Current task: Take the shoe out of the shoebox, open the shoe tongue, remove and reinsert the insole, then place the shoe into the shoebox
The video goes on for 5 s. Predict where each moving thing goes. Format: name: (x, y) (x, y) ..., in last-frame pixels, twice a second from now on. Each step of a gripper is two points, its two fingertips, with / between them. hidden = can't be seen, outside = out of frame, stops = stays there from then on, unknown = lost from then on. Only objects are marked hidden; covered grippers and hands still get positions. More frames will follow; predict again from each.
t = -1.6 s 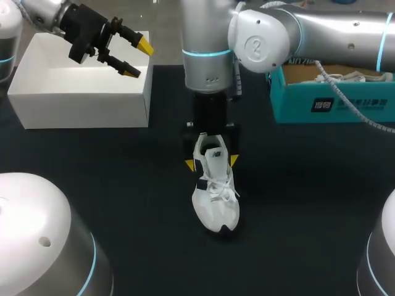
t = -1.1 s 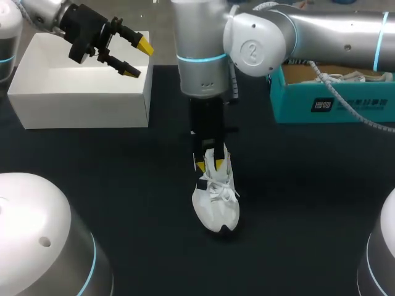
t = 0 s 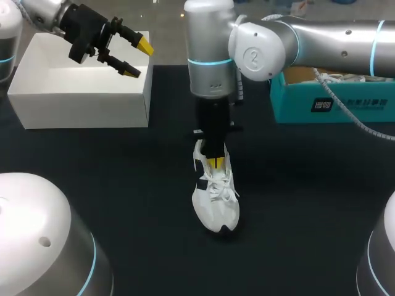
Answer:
robot's right gripper: (215, 168)/(215, 168) (213, 162)/(213, 162) (210, 142)/(210, 142) (206, 140)/(206, 140) (202, 122)/(202, 122) (199, 121)/(199, 121) (201, 117)/(201, 117) (211, 120)/(211, 118) (212, 126)/(213, 113) (209, 126)/(210, 107) (208, 136)/(209, 112)

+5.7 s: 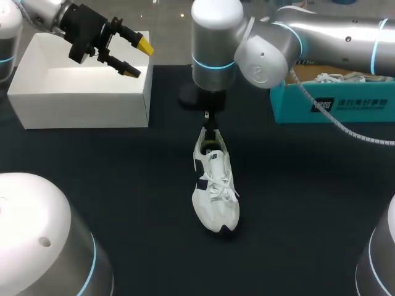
white sneaker: (215, 183) (215, 183) (215, 183) (218, 170) (221, 157) (225, 140) (234, 109) (235, 106) (254, 100) (300, 91) (321, 87)
robot's right gripper: (210, 141)/(211, 117) (211, 147)/(211, 124) (213, 144)/(213, 133) (208, 141)/(208, 138) (208, 127)/(208, 124) (219, 97)/(219, 93) (226, 67)/(226, 63) (228, 57)/(228, 53) (234, 54)/(234, 49) (281, 46)/(280, 42) (303, 43)/(302, 39)

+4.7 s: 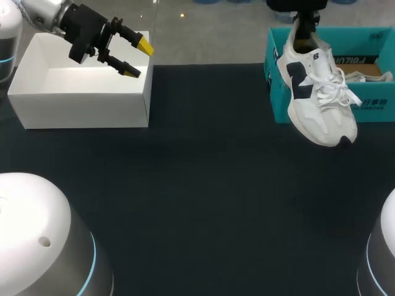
white sneaker: (318, 88) (322, 87) (362, 72) (379, 61) (385, 46) (389, 41) (385, 40) (377, 35) (369, 29) (357, 20) (347, 11)
robot's right gripper: (298, 44)/(297, 40) (302, 43)/(302, 39) (341, 31)/(340, 27) (366, 23)/(366, 19) (380, 10)/(380, 6) (381, 9)/(381, 5) (380, 8)/(380, 5) (385, 10)/(385, 7) (391, 6)/(393, 4) outside outside

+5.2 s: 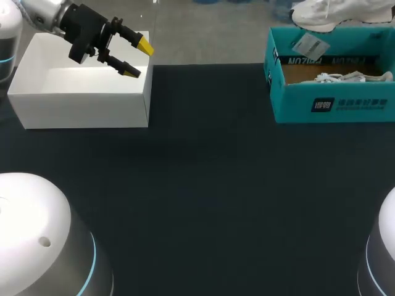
white sneaker: (344, 9) (340, 13) (335, 35) (334, 48) (332, 58) (331, 66) stops
robot's left gripper: (151, 54)/(140, 74) (151, 54)/(140, 74) (151, 54)/(140, 74) (151, 54)/(140, 74) (151, 54)/(140, 74) (151, 54)/(140, 74) (151, 54)/(140, 74) (151, 54)/(140, 74) (151, 54)/(140, 74) (151, 54)/(140, 74) (152, 30)/(140, 58)
robot's right gripper: outside (393, 7)/outside (382, 31)/(387, 30) (380, 45)/(384, 45) (377, 56)/(381, 56) (373, 66)/(377, 66) (366, 59)/(385, 59) (359, 42)/(386, 43) (351, 35)/(381, 38) (351, 37)/(383, 40) (341, 59)/(372, 59)

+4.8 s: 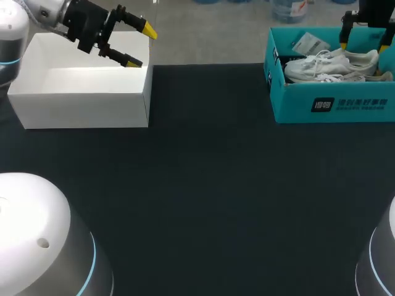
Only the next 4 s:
robot's left gripper: (156, 38)/(143, 64) (151, 14)/(141, 47) (150, 7)/(150, 43) (148, 4)/(154, 35) (120, 14)/(138, 38) (105, 32)/(131, 45) (100, 37)/(131, 41) (95, 49)/(125, 43) (99, 57)/(126, 46)
robot's right gripper: (344, 51)/(376, 52) (341, 60)/(372, 61) (342, 61)/(373, 62) (342, 61)/(373, 62) (343, 61)/(374, 62) (350, 65)/(382, 66) (350, 64)/(382, 63) (354, 62)/(386, 62) (356, 62)/(388, 61)

